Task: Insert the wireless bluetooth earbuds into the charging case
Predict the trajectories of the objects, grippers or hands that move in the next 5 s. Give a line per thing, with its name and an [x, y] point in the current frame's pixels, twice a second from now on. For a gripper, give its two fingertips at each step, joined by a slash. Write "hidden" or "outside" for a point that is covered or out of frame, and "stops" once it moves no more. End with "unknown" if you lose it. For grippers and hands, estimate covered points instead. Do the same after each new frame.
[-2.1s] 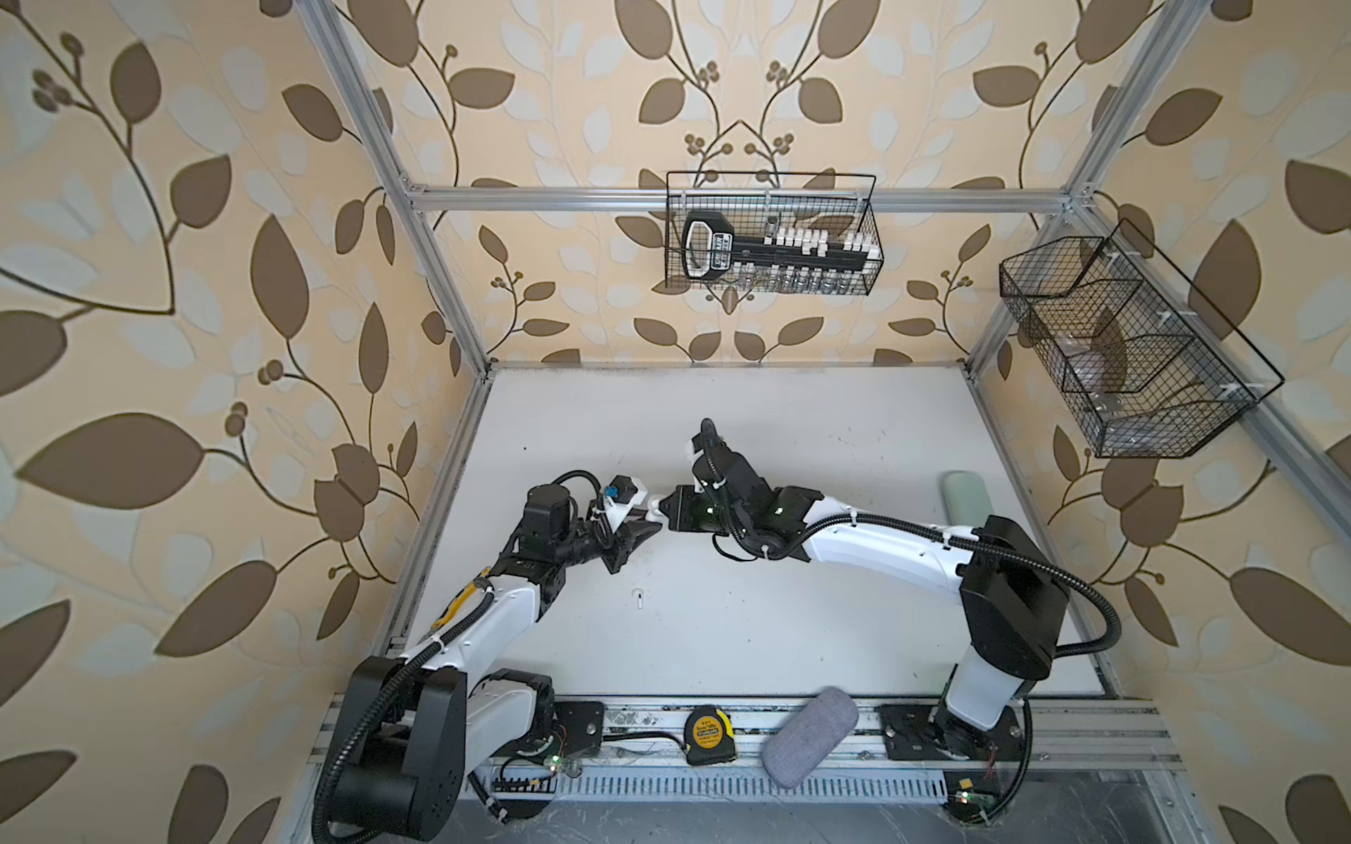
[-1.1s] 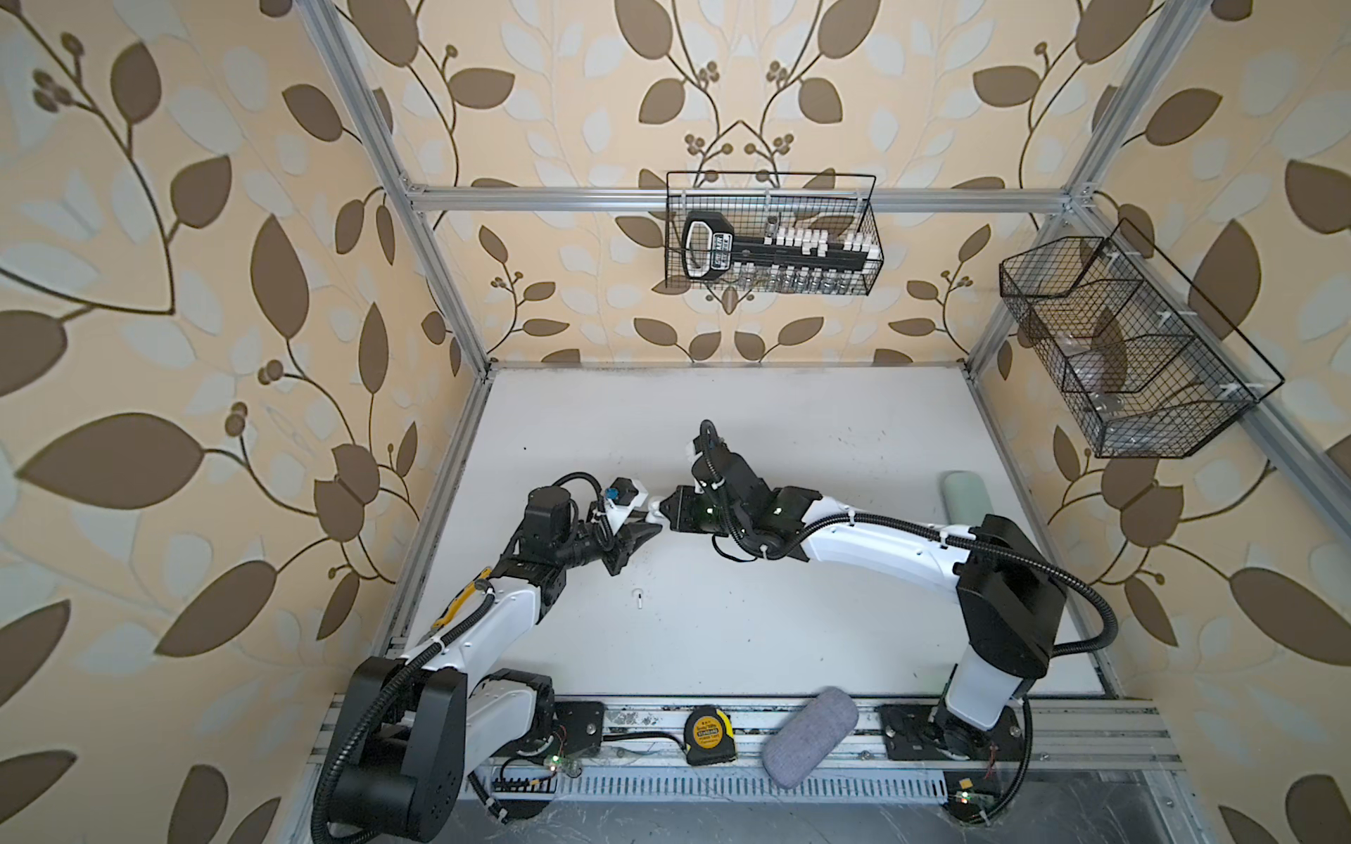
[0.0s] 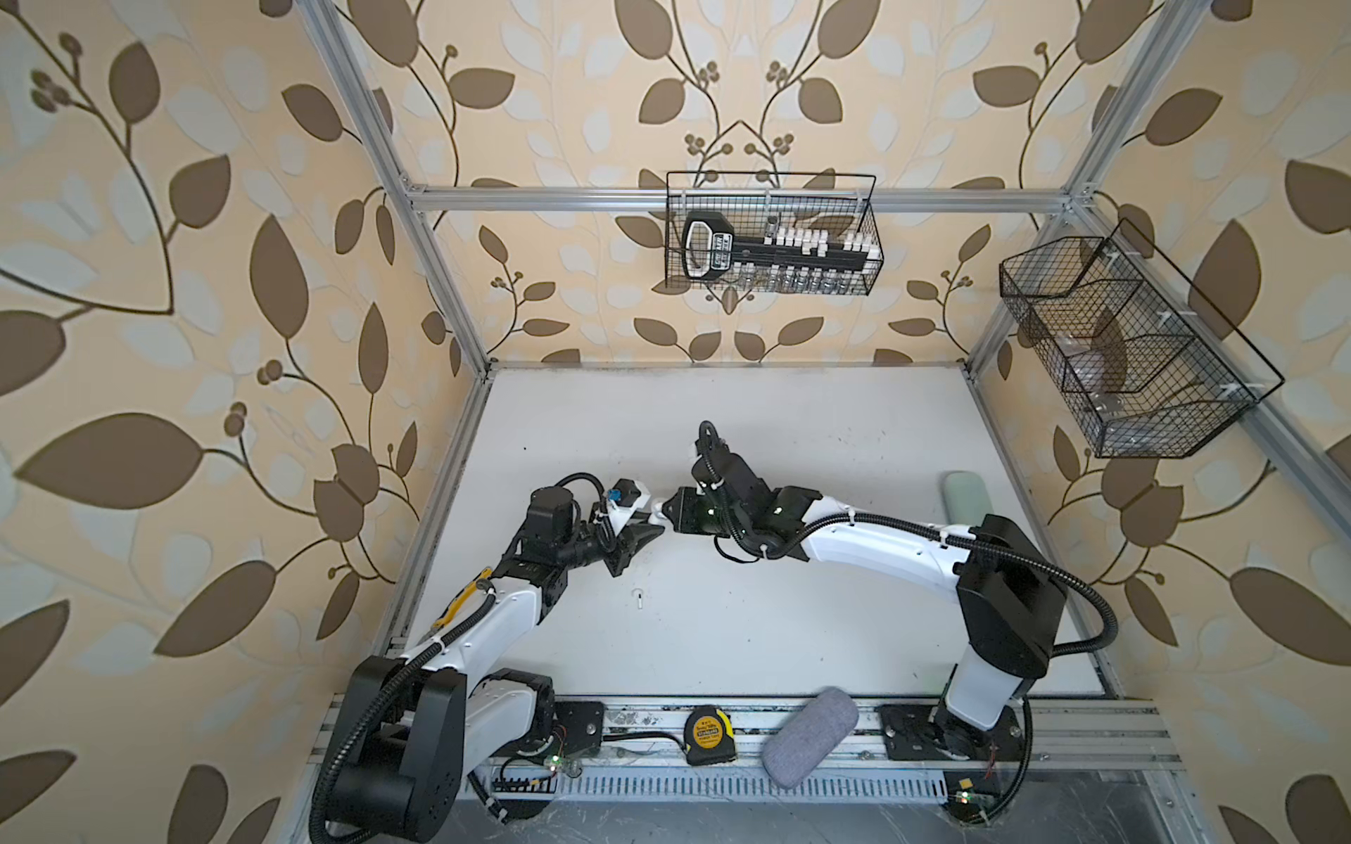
white round charging case: [659, 513] [659, 513] [659, 511] [654, 502] [649, 494] [625, 474] [599, 463] [568, 454] stops
white earbud: [661, 511] [661, 511] [661, 509] [656, 500] [651, 492] [627, 472] [602, 461] [570, 452] stops
left gripper: [652, 515]/[665, 530] [652, 515]/[667, 530] [652, 515]/[667, 527] [647, 506]/[662, 519] [641, 496]/[656, 511] [616, 479]/[632, 491] [591, 470]/[609, 479] [559, 462]/[580, 469] [556, 467]/[576, 475] stops
right gripper: [661, 511]/[663, 504] [665, 513]/[665, 504] [667, 509]/[669, 500] [677, 527]/[679, 519] [688, 546]/[690, 537] [679, 568]/[681, 559] [664, 578]/[667, 570] [646, 590]/[650, 580] [631, 598]/[636, 586] stops

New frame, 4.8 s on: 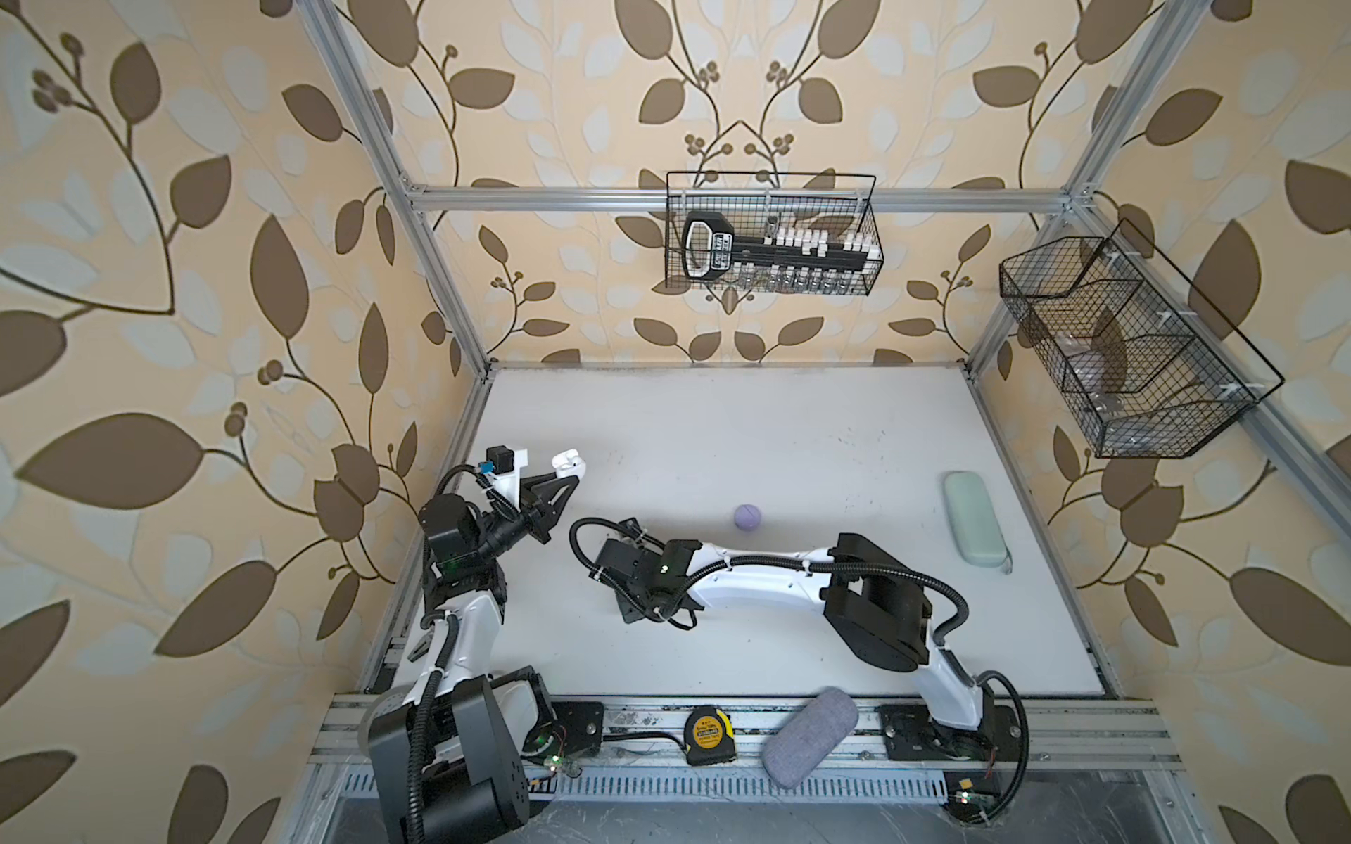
white round charging case: [568, 464] [568, 466] [568, 467] [569, 468] [570, 468] [570, 470] [570, 472] [580, 474] [614, 479] [648, 492] [671, 507]
white earbud: [570, 462] [570, 463] [570, 465] [572, 466] [572, 466] [572, 468] [572, 470] [582, 472] [616, 477] [650, 490] [673, 505]
left gripper: [559, 473]/[578, 479] [559, 474]/[580, 480] [559, 476]/[581, 482] [561, 477]/[581, 483] [561, 477]/[581, 483] [561, 479]/[581, 485] [561, 480]/[582, 487] [571, 481]/[590, 489] [606, 482]/[619, 495] [639, 494]/[650, 509] [662, 509]/[672, 524]
right gripper: [627, 603]/[635, 591] [627, 605]/[635, 591] [627, 606]/[635, 591] [629, 606]/[637, 591] [631, 604]/[638, 592] [633, 602]/[638, 595] [633, 601]/[638, 595] [637, 604]/[642, 598] [654, 592]/[658, 585] [687, 562]/[690, 556] [714, 536]/[716, 530]

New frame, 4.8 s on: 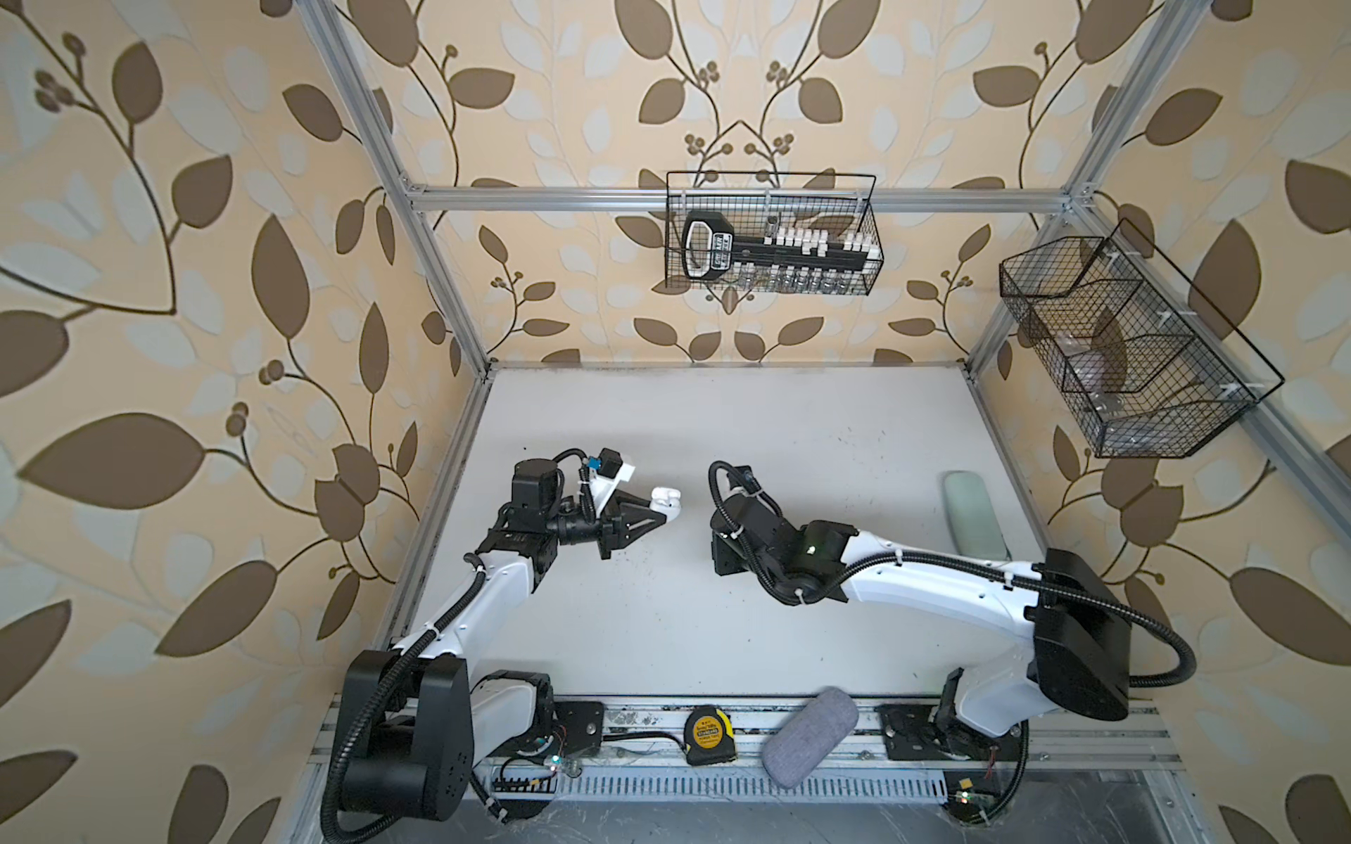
white earbud: hidden hidden [705, 509] [695, 507] [683, 505] [675, 505] [673, 507] stops
right gripper: [711, 542]/[713, 536] [719, 526]/[721, 520] [710, 513]/[710, 505] [694, 508]/[695, 501] [681, 505]/[683, 499] [674, 505]/[675, 498] [671, 507]/[673, 500] stops

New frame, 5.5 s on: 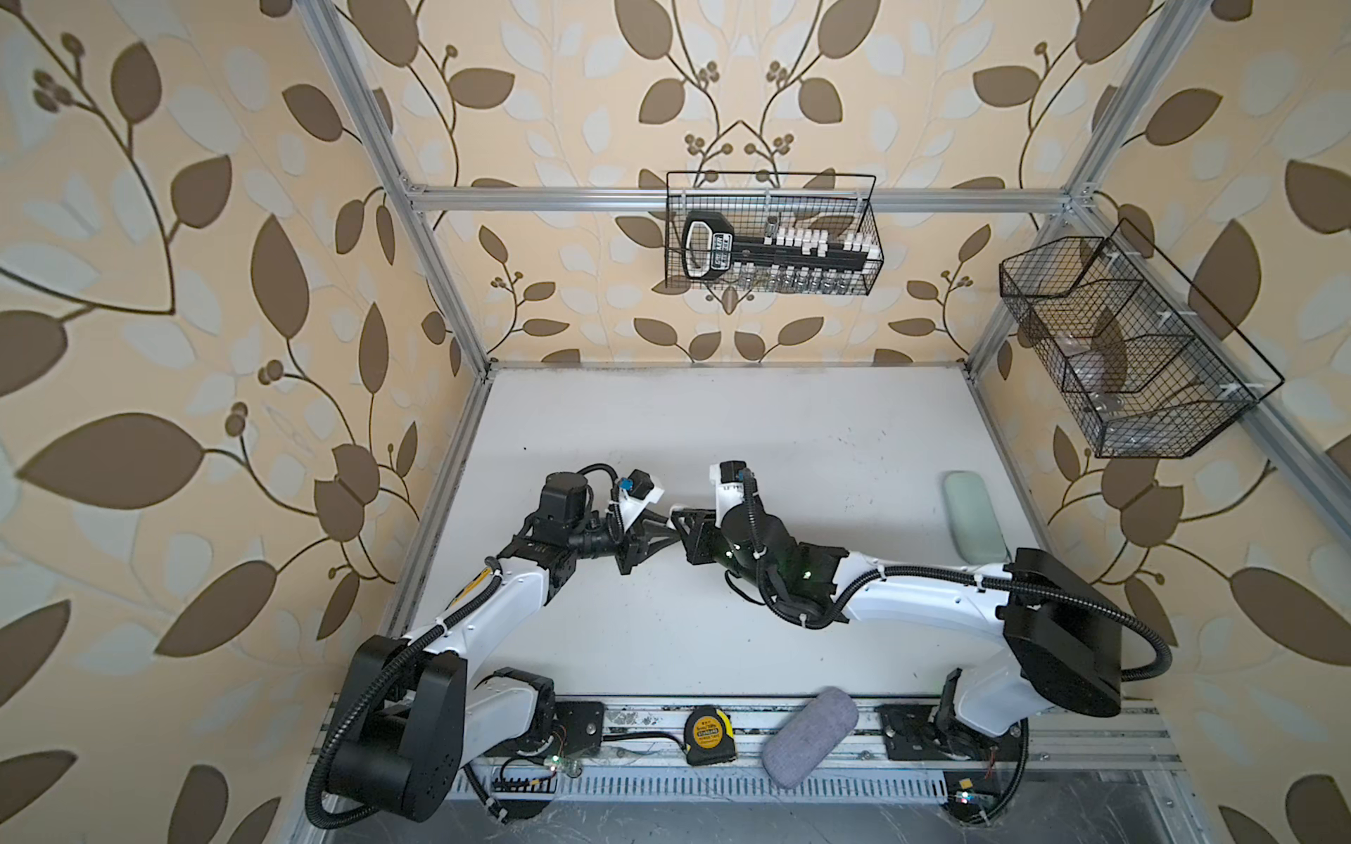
white round charging case: [682, 521] [681, 521] [680, 519] [680, 519] [680, 521] [680, 520] [680, 521] [697, 546] [699, 561] stops
white earbud: hidden hidden hidden hidden hidden hidden [682, 517] [699, 542] [701, 557] hidden hidden
white earbud: [673, 519] [673, 519] hidden hidden hidden hidden [680, 523] [697, 549] [699, 563] hidden hidden
left gripper: [673, 521]/[682, 536] [673, 521]/[681, 536] [671, 519]/[680, 536] [671, 519]/[680, 536] [671, 521]/[680, 536] [671, 521]/[681, 536] [671, 521]/[680, 538] [688, 544]/[697, 561] [692, 559]/[699, 576] [691, 568]/[697, 585] [690, 557]/[697, 576]
right gripper: [669, 519]/[673, 511] [669, 519]/[671, 510] [667, 517]/[671, 509] [665, 517]/[669, 509] [666, 518]/[670, 510] [671, 512]/[674, 505] [688, 490]/[690, 483] [688, 502]/[690, 496] [684, 532]/[686, 525] [694, 551]/[697, 543] [697, 553]/[699, 546]

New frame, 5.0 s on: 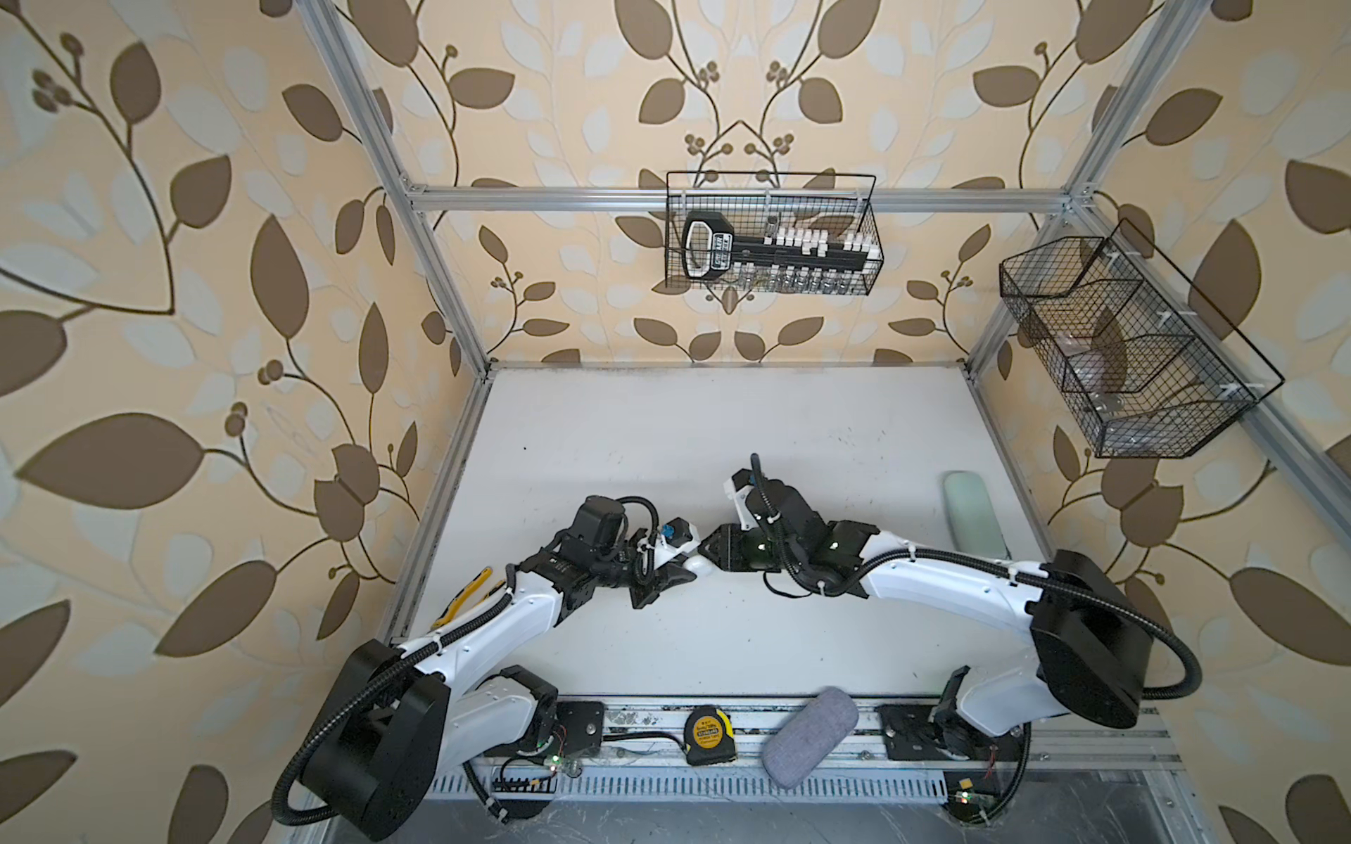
white round charging case: [699, 563] [706, 537] [705, 528] [703, 532] stops
left gripper: [690, 557]/[697, 576] [697, 531]/[705, 550] [696, 522]/[706, 541] [695, 525]/[703, 544] [699, 530]/[704, 551] [703, 530]/[706, 550] [707, 530]/[709, 549] [707, 530]/[709, 549] [686, 490]/[690, 519] [646, 477]/[643, 510] [605, 465]/[595, 501]
right gripper: [697, 553]/[699, 546] [753, 526]/[757, 518] [777, 526]/[779, 512] [789, 549]/[787, 519] [797, 557]/[797, 517] [802, 556]/[800, 516] [806, 555]/[804, 515] [808, 557]/[806, 515] [808, 557]/[806, 515] [840, 539]/[845, 495] [872, 520]/[884, 476]

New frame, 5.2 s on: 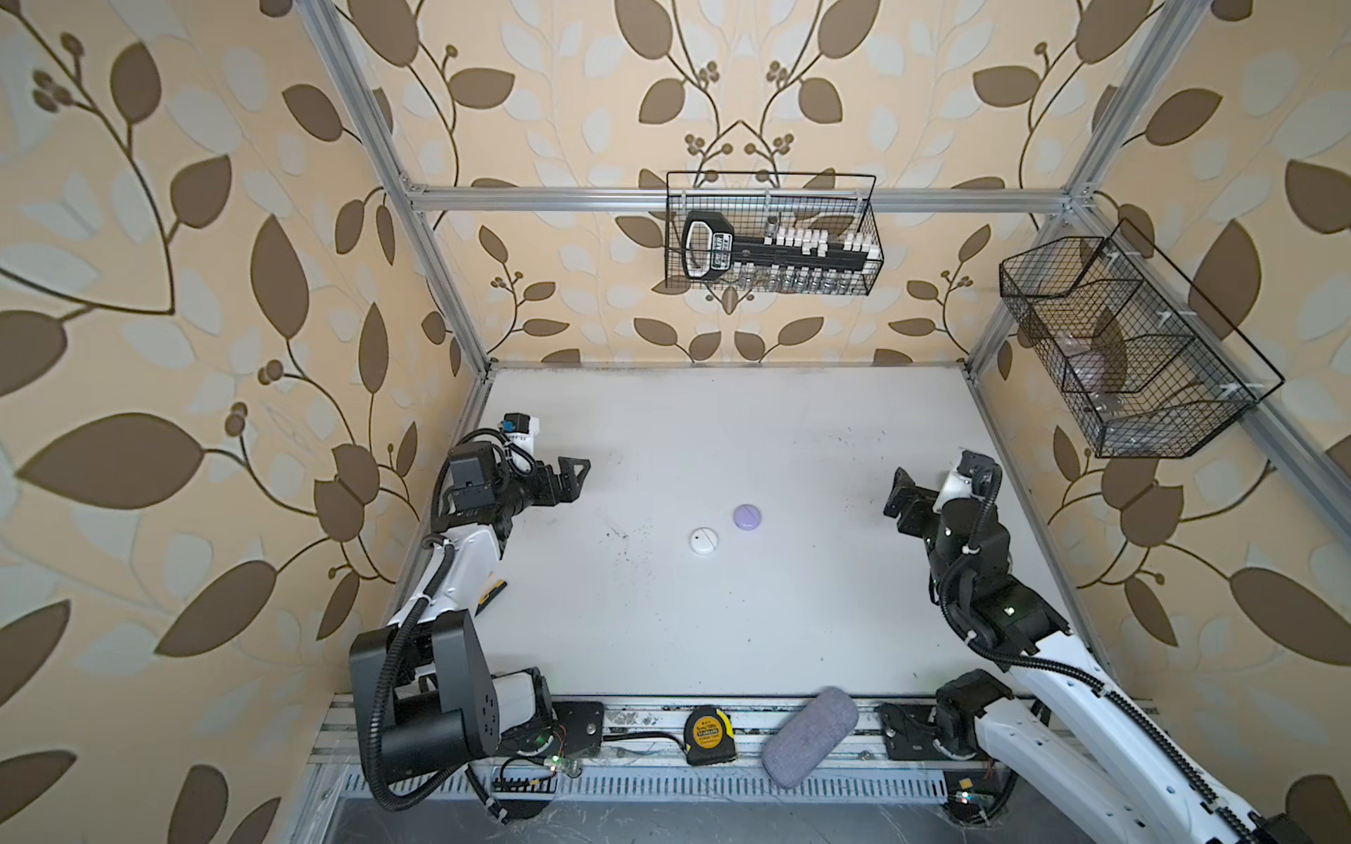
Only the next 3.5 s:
left gripper: [589, 460]/[576, 498] [595, 474]/[586, 513] [605, 491]/[598, 531] [605, 496]/[600, 538] [597, 489]/[596, 530] stops

